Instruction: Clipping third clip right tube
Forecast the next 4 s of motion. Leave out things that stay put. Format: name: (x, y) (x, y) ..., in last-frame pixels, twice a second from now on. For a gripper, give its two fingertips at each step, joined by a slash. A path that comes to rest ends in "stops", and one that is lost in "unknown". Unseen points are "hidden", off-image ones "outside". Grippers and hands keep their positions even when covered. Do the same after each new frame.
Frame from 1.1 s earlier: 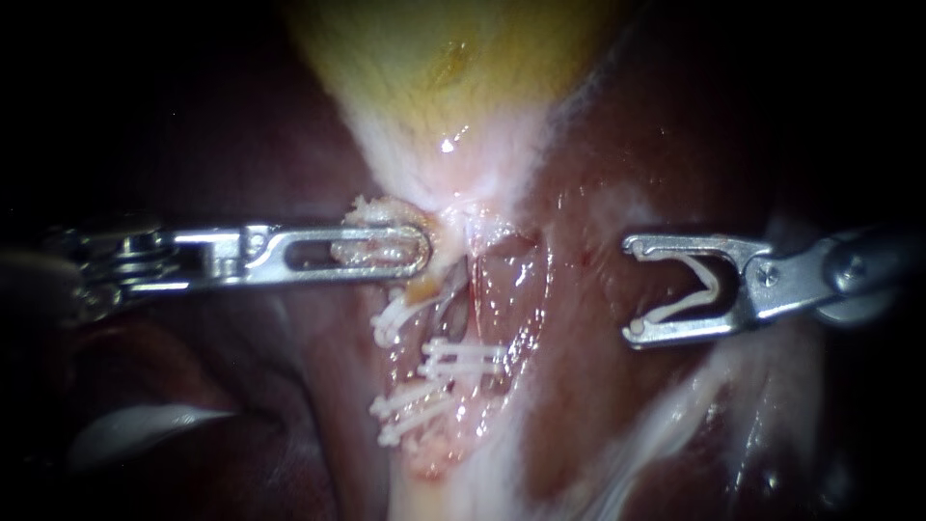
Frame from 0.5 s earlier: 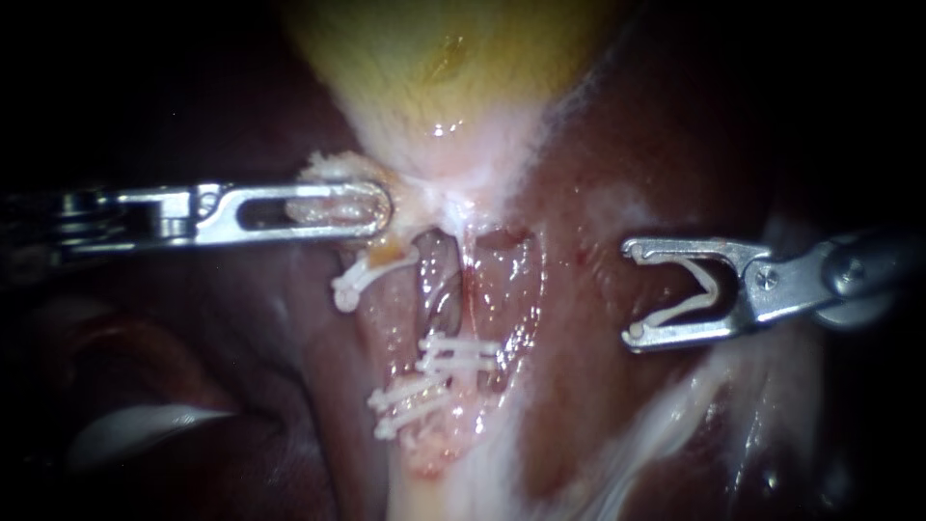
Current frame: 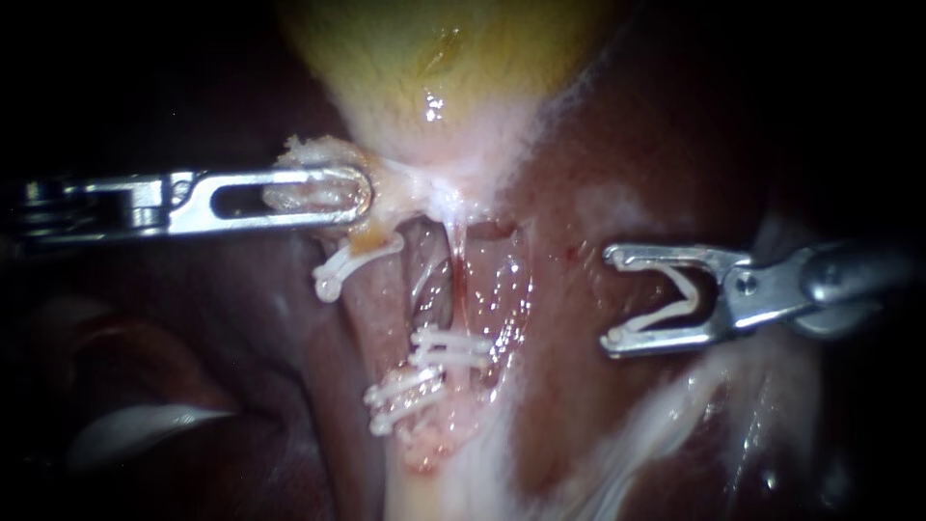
white plastic clip: (655, 301) (554, 288) (490, 275) (456, 279) (457, 278) (460, 266) (452, 259) (452, 255) (462, 256)
right gripper: (606, 255)/(605, 344) (514, 252)/(501, 324) (455, 243)/(439, 306) (421, 249)/(405, 308) (421, 247)/(404, 307) (418, 237)/(409, 291) (405, 244)/(400, 273) (401, 248)/(400, 262) (409, 249)/(409, 263)

